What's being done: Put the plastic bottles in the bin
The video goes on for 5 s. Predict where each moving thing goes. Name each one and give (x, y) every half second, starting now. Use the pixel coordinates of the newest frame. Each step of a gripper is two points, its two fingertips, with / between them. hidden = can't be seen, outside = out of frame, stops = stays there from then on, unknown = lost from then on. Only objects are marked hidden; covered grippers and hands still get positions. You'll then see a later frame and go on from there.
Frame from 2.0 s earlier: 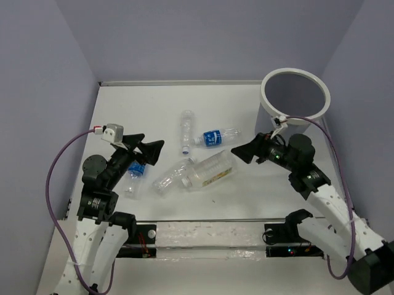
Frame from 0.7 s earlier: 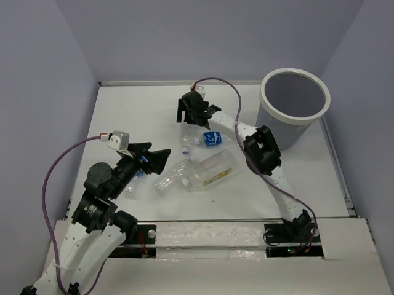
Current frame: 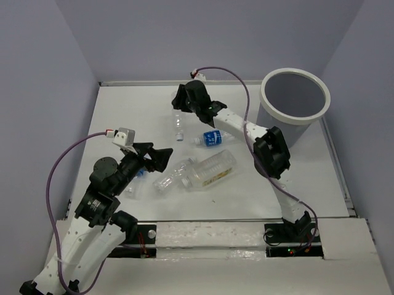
slim clear bottle: (178, 116) (283, 57) (291, 103) (285, 109) (283, 109) stops
blue-label bottle: (218, 137) (218, 137) (218, 137) (217, 136) (216, 136) (215, 135) (228, 114) (229, 140) (234, 181) (236, 205) (235, 211)
robot's left gripper: (154, 143)/(172, 148) (166, 144)/(183, 149) (181, 132)/(199, 134) (209, 120)/(224, 132) (210, 133)/(220, 144) (207, 127)/(216, 136) (214, 118)/(226, 125) (221, 135)/(228, 141) (224, 135)/(226, 137) (198, 140)/(206, 144) (175, 139)/(189, 144)
robot's right gripper: (174, 102)/(184, 104) (279, 33)/(293, 37) (300, 58)/(323, 63) (297, 64)/(323, 70) (274, 99)/(293, 100) (266, 109)/(281, 109) (242, 112)/(254, 114) (228, 114)/(238, 114) (222, 122)/(234, 121) (234, 163)/(250, 161) (220, 212)/(233, 199)

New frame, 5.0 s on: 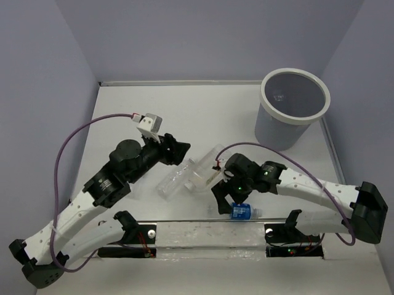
blue-label bottle: (235, 211) (234, 216) (227, 210) (227, 211) (225, 210) (244, 173) (321, 59) (299, 80) (288, 97) (282, 109) (282, 109)
blue-label bottle: (135, 175) (135, 175) (135, 175) (135, 175) (135, 175) (135, 175) (135, 175) (135, 175) (135, 175) (136, 174) (139, 168)
robot's left gripper: (175, 139)/(189, 144) (150, 135)/(167, 140) (149, 137)/(167, 142) (150, 138)/(167, 143) (151, 140)/(168, 144) (151, 143)/(171, 143) (142, 155)/(165, 151) (125, 164)/(147, 160) (125, 169)/(147, 166) (127, 175)/(147, 174) (134, 176)/(145, 176)
robot's right gripper: (220, 212)/(233, 199) (214, 220)/(226, 204) (212, 213)/(224, 195) (215, 223)/(222, 202) (210, 223)/(213, 210) (203, 170)/(213, 158) (311, 44)/(334, 47) (297, 67)/(313, 69) (284, 71)/(309, 76) (281, 74)/(306, 75) (276, 77)/(300, 77)

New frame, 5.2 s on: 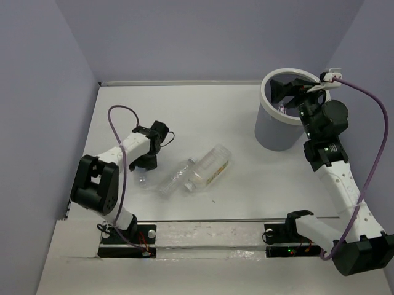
blue-label bottle: (141, 165) (153, 123) (187, 135) (231, 113) (276, 85) (295, 86) (290, 106) (292, 114) stops
clear bottle with white cap: (175, 178) (175, 178) (175, 178) (175, 178) (175, 178) (175, 178) (175, 178) (176, 178) (176, 174) (179, 154) (191, 145)
robot's left gripper: (132, 170)/(145, 170) (148, 129)/(162, 127) (190, 146)/(198, 151) (194, 146)/(205, 155) (173, 149)/(191, 153) (161, 168)/(181, 168) (159, 177)/(179, 180) (162, 182)/(180, 186) (167, 184)/(177, 186) (168, 162)/(179, 163) (185, 157)/(194, 159)
robot's right gripper: (272, 79)/(294, 78) (228, 103)/(241, 98) (191, 128)/(200, 122) (187, 126)/(193, 123) (267, 62)/(280, 63) (306, 66)/(320, 71) (290, 76)/(314, 82) (278, 84)/(298, 87) (270, 93)/(287, 94) (212, 128)/(223, 122) (190, 141)/(201, 136)

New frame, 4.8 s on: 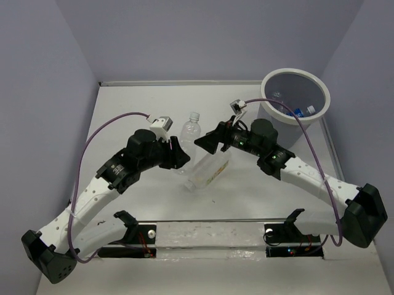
blue-label bottle: (282, 109) (282, 109) (282, 109) (282, 109) (282, 109) (281, 109) (278, 108) (277, 105) (275, 102) stops
blue-label bottle: (292, 114) (292, 114) (292, 114) (292, 114) (292, 114) (291, 114) (287, 112) (285, 108) (283, 105) stops
clear bottle with white cap: (188, 144) (209, 135) (271, 82) (296, 84) (303, 101) (303, 99) (293, 95) (289, 92) (289, 96) stops
grey bin with white rim: (291, 109) (291, 109) (291, 109) (291, 109) (291, 109) (290, 109) (288, 108) (286, 105) (282, 100) stops
robot's left gripper: (180, 156)/(189, 158) (187, 157)/(201, 162) (182, 159)/(197, 165) (182, 164)/(198, 168) (186, 167)/(203, 171) (198, 165)/(216, 171) (191, 164)/(211, 170) (189, 164)/(209, 169) (188, 163)/(208, 169) (193, 166)/(212, 174) (198, 167)/(215, 176)
robot's right gripper: (194, 140)/(205, 134) (191, 135)/(200, 131) (262, 68)/(278, 70) (310, 71)/(328, 77) (307, 84)/(331, 93) (308, 81)/(318, 85) (302, 72)/(309, 74) (293, 65)/(300, 68) (296, 79)/(317, 89) (292, 83)/(313, 89) (272, 105)/(290, 107)

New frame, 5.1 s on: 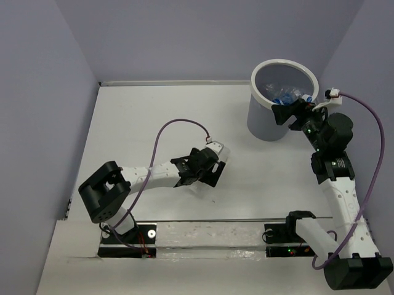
large yellow-label bottle: (209, 168) (206, 162) (206, 160) (206, 158) (206, 156) (207, 153) (208, 150) (210, 139) (252, 83) (283, 61) (277, 80)
robot's left gripper: (197, 168)/(215, 177) (195, 164)/(212, 172) (196, 162)/(213, 170) (194, 161)/(211, 168) (195, 160)/(212, 167) (197, 158)/(213, 165) (197, 158)/(213, 165) (193, 155)/(212, 163) (166, 145)/(187, 151) (161, 149)/(183, 155) (162, 149)/(184, 155)
robot's right gripper: (272, 105)/(290, 107) (246, 130)/(259, 130) (216, 142)/(228, 144) (214, 143)/(227, 145) (214, 144)/(224, 147) (213, 140)/(222, 144) (210, 139)/(220, 141) (213, 127)/(224, 127) (263, 52)/(282, 56) (287, 46)/(308, 51) (273, 75)/(292, 78)

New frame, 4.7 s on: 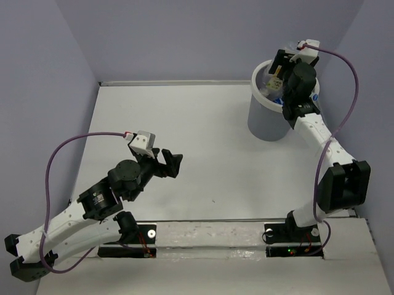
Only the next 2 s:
large yellow-label bottle: (278, 75) (276, 84) stops
robot's left gripper: (160, 149)/(182, 154) (162, 149)/(183, 155) (156, 150)/(179, 154) (149, 148)/(171, 151) (149, 147)/(170, 152)
robot's right gripper: (280, 56)/(301, 60) (272, 74)/(295, 78) (289, 53)/(313, 60) (268, 132)/(283, 124) (264, 154)/(277, 146)

